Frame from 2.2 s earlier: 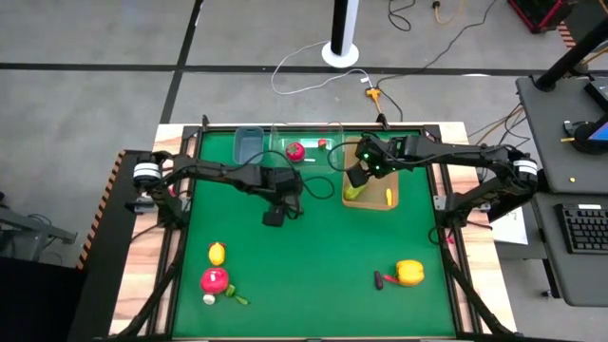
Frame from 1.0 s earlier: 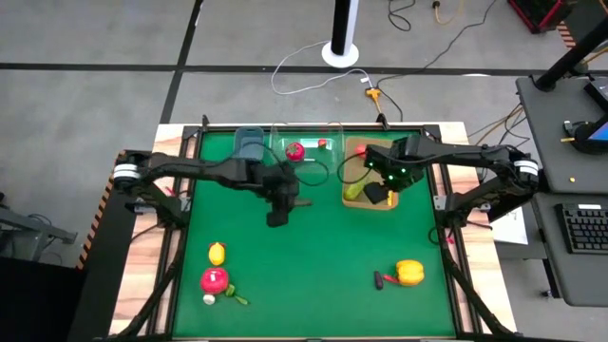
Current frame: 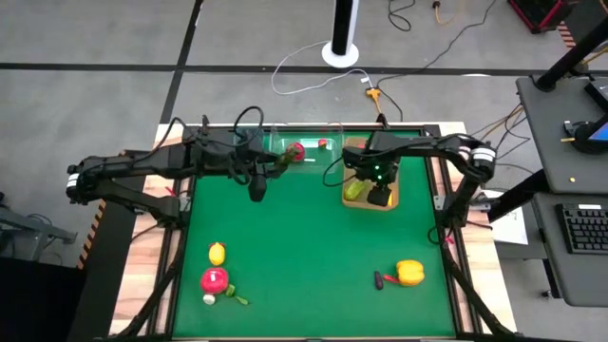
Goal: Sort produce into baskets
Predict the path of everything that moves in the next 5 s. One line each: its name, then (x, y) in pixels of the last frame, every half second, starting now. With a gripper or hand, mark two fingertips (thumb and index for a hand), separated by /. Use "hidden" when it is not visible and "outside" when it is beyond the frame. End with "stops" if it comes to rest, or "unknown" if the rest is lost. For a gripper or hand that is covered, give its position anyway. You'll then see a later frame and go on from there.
dark green cucumber: (285, 160) (289, 161) (289, 161) (288, 161) (287, 161) (290, 165) (304, 174) (322, 175) (323, 170) (331, 167) (347, 168)
robot's left gripper: (285, 159)/(286, 166) (286, 163)/(288, 170) (286, 163)/(288, 170) (286, 163)/(288, 170) (285, 161)/(287, 167) (285, 166)/(287, 172) (302, 174)/(304, 181) (327, 172)/(329, 178) (327, 168)/(328, 174) (325, 164)/(326, 171) (325, 163)/(326, 170)
robot's right gripper: (383, 194)/(386, 183) (382, 194)/(383, 184) (386, 198)/(388, 188) (385, 199)/(386, 190) (382, 194)/(382, 193) (389, 185)/(389, 184) (359, 144)/(361, 140) (340, 159)/(341, 150) (337, 158)/(336, 146) (325, 160)/(325, 145) (318, 155)/(318, 150)

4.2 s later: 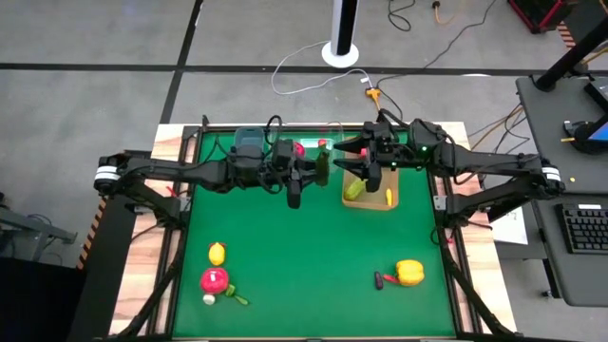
dark green cucumber: (322, 166) (337, 167) (353, 168) (368, 173) (379, 178) stops
yellow lemon: (217, 254) (217, 254) (217, 254) (217, 254) (217, 254) (217, 254) (217, 254) (218, 254) (238, 245) (266, 198) (284, 168)
robot's left gripper: (325, 165)/(326, 171) (325, 164)/(326, 170) (322, 164)/(325, 173) (272, 187)/(281, 197) (248, 211)/(260, 218) (213, 234)/(228, 239) (208, 245)/(223, 249) (209, 252)/(223, 256) (232, 250)/(240, 254) (267, 189)/(272, 198) (283, 161)/(288, 171)
robot's right gripper: (339, 156)/(339, 142) (318, 160)/(318, 146) (320, 155)/(320, 151) (364, 158)/(368, 156) (362, 164)/(372, 158) (353, 162)/(364, 155) (352, 164)/(364, 157) (352, 164)/(364, 157) (351, 163)/(363, 156) (317, 162)/(315, 151) (313, 173)/(313, 156)

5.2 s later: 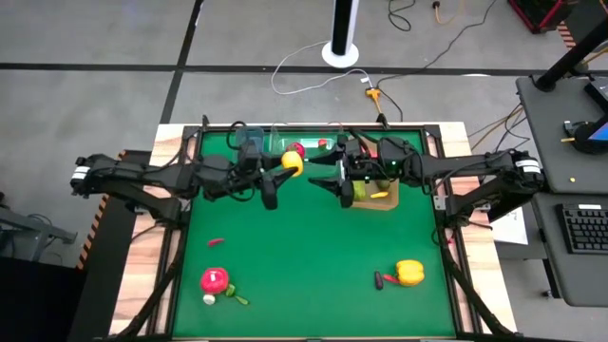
yellow lemon: (293, 163) (300, 165) (307, 167) (315, 155) (322, 137) (320, 141) (319, 148) (318, 154) stops
human hand on the left: outside outside outside outside (65, 90)/(75, 93) (92, 152)/(105, 154) outside outside outside outside outside
robot's left gripper: (292, 158)/(297, 167) (310, 162)/(315, 171) (310, 162)/(315, 171) (305, 161)/(311, 172) (268, 173)/(277, 180) (241, 206)/(251, 210) (224, 213)/(234, 223) (209, 224)/(214, 235) (213, 236)/(219, 246) (213, 241)/(217, 246) (241, 226)/(241, 226)
robot's right gripper: (313, 174)/(313, 156) (313, 176)/(313, 159) (313, 175)/(313, 163) (313, 166)/(314, 160) (324, 144)/(328, 142) (320, 144)/(325, 140) (320, 146)/(331, 138) (325, 153)/(337, 143) (325, 151)/(337, 142) stops

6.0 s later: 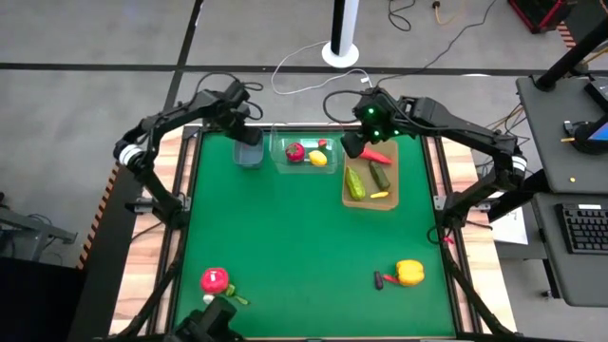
yellow bell pepper: (409, 273) (409, 273) (409, 273) (409, 273) (409, 273) (409, 274) (400, 249) (377, 186) (368, 155) (368, 161) (367, 161)
human hand on the right: outside outside outside outside outside outside (599, 296)/(602, 283) (588, 286)/(596, 272) stops
robot's left gripper: (246, 141)/(248, 142) (242, 141)/(250, 145) (255, 153)/(262, 160) (260, 159)/(266, 166) (258, 157)/(265, 164) (258, 155)/(265, 162) (259, 158)/(266, 165) (264, 176)/(270, 185) (262, 190)/(268, 198) (246, 230)/(250, 238) (245, 246)/(250, 255)
robot's right gripper: (346, 141)/(358, 131) (376, 187)/(390, 178) (402, 258)/(420, 248) (403, 267)/(427, 261) (398, 270)/(421, 265) (396, 275)/(418, 270) (393, 261)/(412, 257) (367, 184)/(386, 182) (359, 152)/(376, 152) (359, 157)/(377, 155) (359, 159)/(376, 158)

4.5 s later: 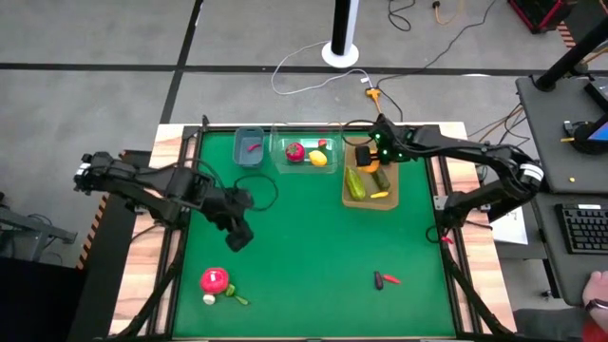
robot's left gripper: (246, 230)/(250, 238) (245, 246)/(250, 255) (248, 248)/(253, 256) (235, 266)/(238, 276) (235, 296)/(234, 309) (241, 295)/(238, 307) (240, 294)/(237, 302) (242, 290)/(242, 291) (259, 220)/(259, 220) (244, 140)/(244, 140) (244, 145)/(245, 146)
robot's right gripper: (359, 157)/(377, 155) (359, 159)/(376, 158) (361, 158)/(378, 155) (356, 149)/(372, 145) (356, 147)/(373, 142) (354, 153)/(370, 146) stops

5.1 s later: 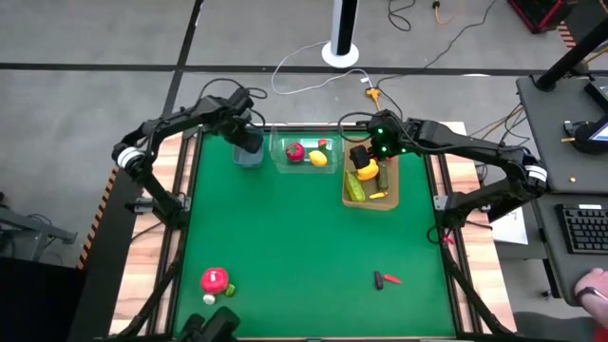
bright red chili pepper: (391, 278) (391, 278) hidden hidden hidden hidden hidden (371, 221) (342, 192) (326, 174) (326, 173)
robot's left gripper: (244, 144)/(246, 145) (245, 142)/(252, 145) (253, 139)/(259, 145) (255, 138)/(261, 144) (255, 139)/(261, 145) (255, 138)/(261, 145) (255, 139)/(261, 145) (257, 141)/(263, 147) (288, 165)/(288, 173) (316, 178)/(315, 187) (330, 177)/(330, 182)
robot's right gripper: (351, 155)/(366, 148) (351, 161)/(365, 156) (379, 238)/(392, 227) (396, 278)/(406, 260) (387, 290)/(391, 269) (388, 283)/(391, 273) (397, 268)/(397, 268) (375, 227)/(375, 227) (336, 188)/(336, 188) (329, 165)/(329, 164) (328, 166)/(328, 166)

